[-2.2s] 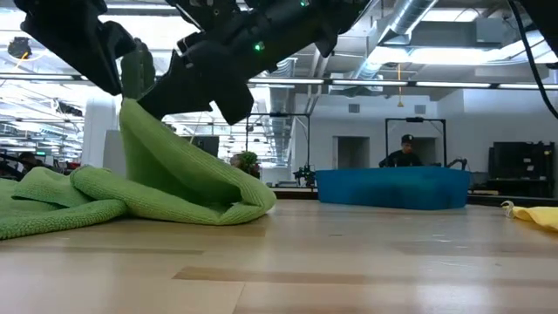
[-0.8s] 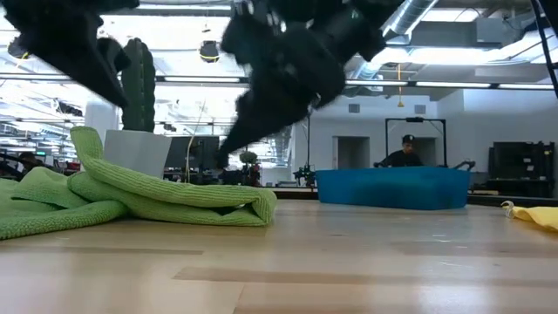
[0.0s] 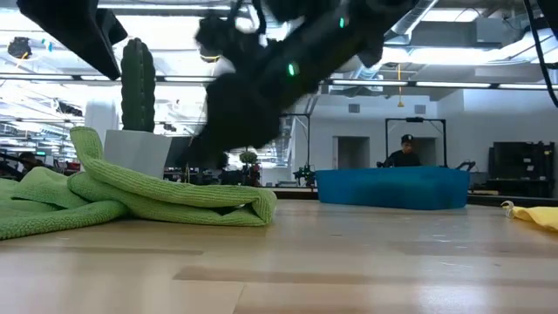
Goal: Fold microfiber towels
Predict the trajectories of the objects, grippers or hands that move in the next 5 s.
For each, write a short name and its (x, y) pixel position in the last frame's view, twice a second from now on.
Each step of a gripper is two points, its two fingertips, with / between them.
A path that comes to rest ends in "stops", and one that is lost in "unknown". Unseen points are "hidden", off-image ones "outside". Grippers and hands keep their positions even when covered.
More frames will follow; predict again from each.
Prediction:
green microfiber towel: (167, 192) (238, 197) (303, 200) (327, 201) (326, 199) (326, 192) (333, 180) (350, 184) (366, 188) (373, 186) (380, 184)
robot's left gripper: (117, 77)/(116, 77) (128, 78)/(127, 78) (158, 93)/(157, 93) (162, 95)/(162, 95) (160, 95)/(159, 96) (161, 95)/(160, 95) (162, 94)/(162, 94) (157, 98)/(156, 98) (177, 84)/(177, 84) (237, 98)/(237, 98) (274, 183)/(274, 183)
robot's right gripper: (180, 164)/(191, 154) (282, 230)/(280, 221) (340, 162)/(337, 160) (272, 138)/(274, 138) (258, 182)/(263, 174) (291, 143)/(292, 143) (285, 142)/(286, 142) (305, 161)/(306, 160) (406, 125)/(406, 124) (436, 113)/(436, 112) (437, 114)/(438, 113)

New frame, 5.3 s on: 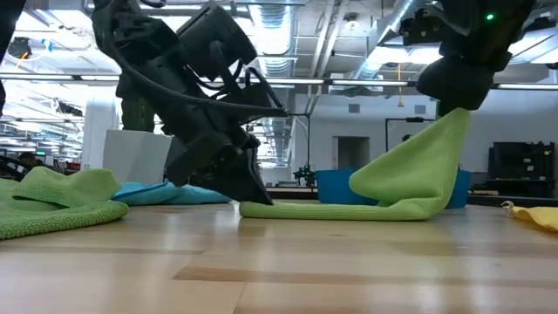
green microfiber towel: (384, 183) (395, 186) (386, 189) (343, 189) (315, 188) (303, 194) (292, 200) (292, 203) stops
robot's left gripper: (265, 220)/(265, 220) (237, 232)/(237, 232) (233, 224)/(233, 224) (225, 154)/(225, 154) (197, 94)/(197, 94) (189, 100)/(189, 100) (189, 100)/(189, 100) (194, 99)/(194, 99) (249, 122)/(249, 122) (242, 216)/(242, 216) (263, 170)/(263, 170)
robot's right gripper: (444, 114)/(444, 113) (485, 130)/(486, 130) (500, 131)/(501, 130) (371, 112)/(372, 112) (277, 143)/(278, 143) (244, 124)/(245, 124) (227, 162)/(229, 160) (212, 163)/(218, 158) (320, 128)/(323, 121) (375, 206)/(378, 194) (374, 168)/(373, 159)

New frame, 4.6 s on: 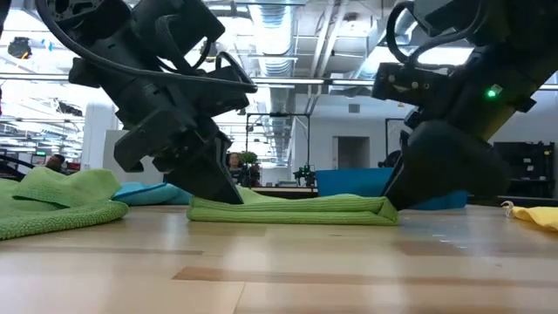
green microfiber towel: (292, 208) (290, 207) (290, 207) (288, 204) (281, 195) (268, 190) (268, 191) (252, 192) (240, 194) (233, 195) (223, 194)
robot's left gripper: (241, 216)/(241, 216) (268, 162)/(268, 162) (254, 202)/(254, 202) (253, 203)/(253, 203) (253, 203)/(253, 203) (273, 182)/(273, 182) (273, 194)/(273, 194) (279, 208)/(279, 208) (226, 172)/(226, 172) (211, 176)/(211, 176) (237, 184)/(237, 184)
robot's right gripper: (380, 211)/(382, 198) (375, 166)/(373, 157) (370, 228)/(367, 208) (378, 226)/(376, 220) (332, 159)/(332, 157) (316, 152)/(316, 150) (316, 151)/(315, 149) (290, 138)/(289, 136) (281, 168)/(280, 165) (260, 154)/(259, 152) (255, 155)/(254, 152)

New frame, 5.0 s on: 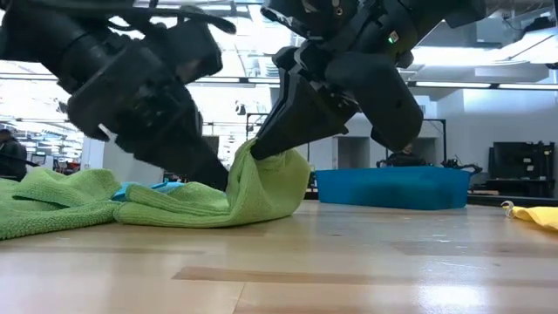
green microfiber towel: (222, 194) (215, 191) (209, 189) (205, 189) (197, 193) (187, 198) (173, 192) (171, 192) (171, 189) (169, 190) (166, 193)
robot's left gripper: (235, 187)/(235, 187) (254, 194)/(254, 194) (191, 166)/(191, 166) (111, 197)/(111, 197) (128, 207)/(128, 207) (115, 197)/(115, 197) (86, 168)/(86, 168) (87, 170)/(87, 170) (85, 172)/(85, 172) (76, 178)/(76, 178) (51, 181)/(51, 181)
robot's right gripper: (255, 155)/(254, 152) (247, 148)/(245, 145) (241, 141)/(240, 139) (238, 138)/(237, 136) (218, 114)/(217, 112) (194, 155)/(192, 152) (168, 142)/(166, 138) (160, 129)/(149, 115) (166, 87)/(162, 75) (219, 156)/(206, 139) (177, 158)/(176, 142)

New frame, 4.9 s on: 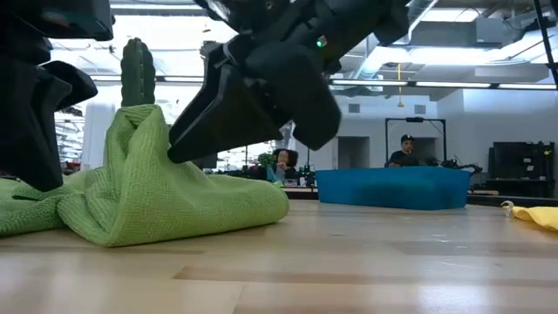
green microfiber towel: (166, 192) (167, 199) (168, 202) (169, 205) (191, 202) (229, 195) (266, 188) (336, 154) (387, 139) (410, 149) (416, 158)
robot's left gripper: (50, 187)/(50, 187) (103, 108)/(103, 108) (186, 87)/(186, 87) (128, 178)/(128, 178) (121, 190)/(121, 190) (125, 187)/(125, 187) (136, 129)/(136, 129) (138, 120)/(138, 120) (153, 120)/(153, 120) (154, 121)/(154, 121) (159, 125)/(159, 125)
robot's right gripper: (176, 156)/(173, 139) (174, 178)/(177, 163) (223, 149)/(222, 143) (235, 157)/(248, 161) (227, 209)/(248, 213) (243, 231)/(247, 231) (282, 195)/(283, 195) (335, 124)/(335, 124) (419, 96)/(418, 96) (414, 124)/(412, 125) (395, 155)/(392, 155)

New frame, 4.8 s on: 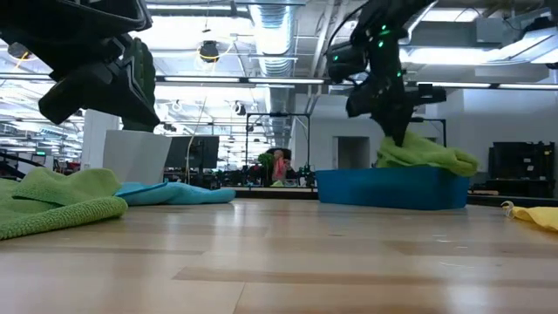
green microfiber towel: (425, 155) (403, 163) (392, 164) (394, 170) (396, 175) hidden hidden hidden hidden hidden hidden
robot's left gripper: (156, 123)/(156, 123) (159, 125)/(159, 125) (159, 125)/(159, 125) (163, 115)/(163, 115) (158, 56)/(158, 56) (148, 80)/(148, 80) (149, 80)/(149, 80) (153, 83)/(155, 83) (169, 153)/(180, 156) (161, 181)/(169, 186) (153, 186)/(159, 189)
robot's right gripper: (399, 149)/(397, 149) (383, 156)/(380, 156) (375, 157)/(371, 156) (375, 153)/(365, 148) (373, 123)/(373, 124) (403, 167)/(404, 167) (399, 180)/(399, 178) (344, 109)/(346, 109) (325, 135)/(329, 135) stops

